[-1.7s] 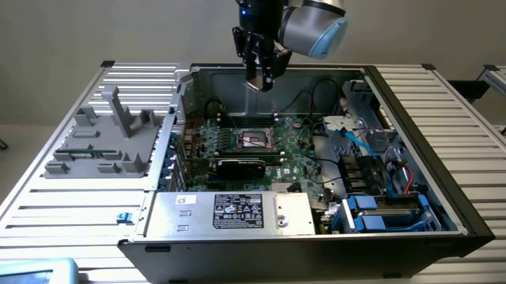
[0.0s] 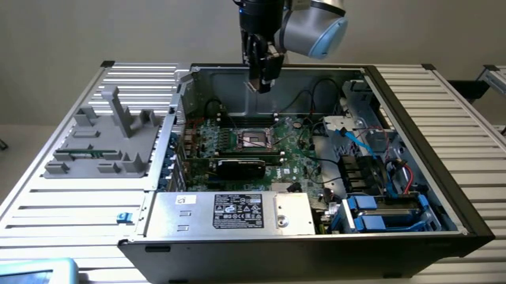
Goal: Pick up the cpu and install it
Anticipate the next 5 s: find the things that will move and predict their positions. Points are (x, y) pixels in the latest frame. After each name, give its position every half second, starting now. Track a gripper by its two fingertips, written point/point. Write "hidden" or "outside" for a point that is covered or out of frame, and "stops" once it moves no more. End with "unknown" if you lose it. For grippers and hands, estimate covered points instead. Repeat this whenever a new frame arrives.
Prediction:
square silver CPU: (259, 84) (259, 84) (260, 84) (260, 85) (260, 85) (261, 85) (261, 87) (261, 90) (261, 94) (260, 101) (260, 106)
gripper: (264, 92)/(255, 80) (263, 92)/(256, 80) (262, 93)/(257, 80) (262, 93)/(258, 80) (262, 93)/(258, 80) (261, 94)/(258, 81) (260, 95)/(259, 82) (260, 97)/(259, 83) (260, 102)/(259, 89) (259, 107)/(259, 93) (259, 112)/(259, 98)

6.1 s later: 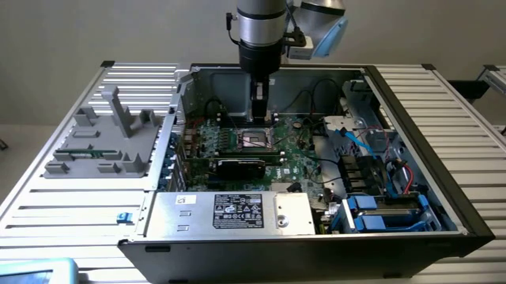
square silver CPU: (259, 116) (258, 119) (258, 122) (257, 125) (256, 125) (255, 125) (255, 127) (255, 130) (255, 132) stops
gripper: (259, 123)/(259, 109) (258, 127)/(259, 112) (258, 130)/(259, 115) (258, 132)/(257, 117) (258, 132)/(257, 117) (257, 132)/(256, 118) (256, 133)/(255, 120) (256, 136)/(255, 122) (256, 139)/(255, 125) stops

